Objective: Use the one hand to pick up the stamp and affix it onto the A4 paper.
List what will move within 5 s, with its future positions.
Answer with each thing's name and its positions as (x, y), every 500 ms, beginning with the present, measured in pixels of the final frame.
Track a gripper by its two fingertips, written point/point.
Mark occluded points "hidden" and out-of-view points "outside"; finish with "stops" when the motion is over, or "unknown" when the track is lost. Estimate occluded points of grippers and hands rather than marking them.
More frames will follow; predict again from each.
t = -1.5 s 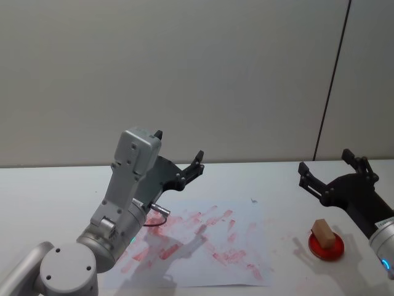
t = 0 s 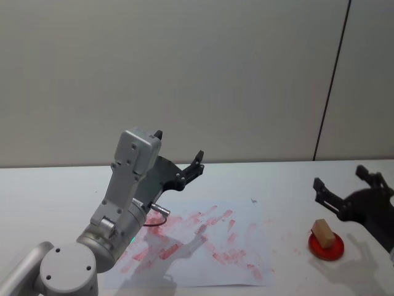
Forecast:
wooden stamp: (323, 234) (323, 234) (323, 234) (323, 234) (323, 234) (323, 234) (323, 234) (323, 234) (320, 235) (314, 226) (282, 204)
robot's right gripper: (319, 185)/(358, 173) (333, 216)/(372, 204) (333, 235)/(371, 223) (320, 241)/(356, 229) (308, 238)/(342, 225) (305, 240)/(338, 227) (301, 240)/(334, 226) (302, 238)/(329, 227) (309, 235)/(321, 230) (308, 228)/(316, 224) (275, 202)/(282, 198)

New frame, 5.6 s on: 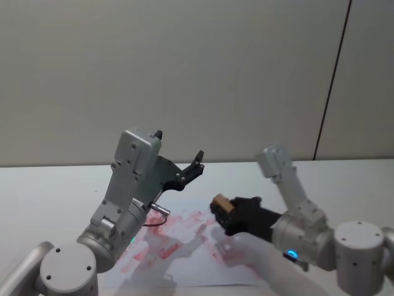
wooden stamp: (223, 209) (210, 227) (204, 237) (229, 219) (254, 200) (277, 195) (297, 210) (316, 224) (319, 233) stops
robot's right gripper: (214, 209)/(221, 204) (194, 239)/(200, 234) (191, 246)/(197, 241) (189, 224)/(195, 219) (227, 185)/(233, 181) (277, 196)/(284, 192) (299, 210)/(306, 206) (312, 226)/(319, 221) (312, 234)/(318, 230) (305, 239)/(319, 230) (298, 244)/(324, 226)

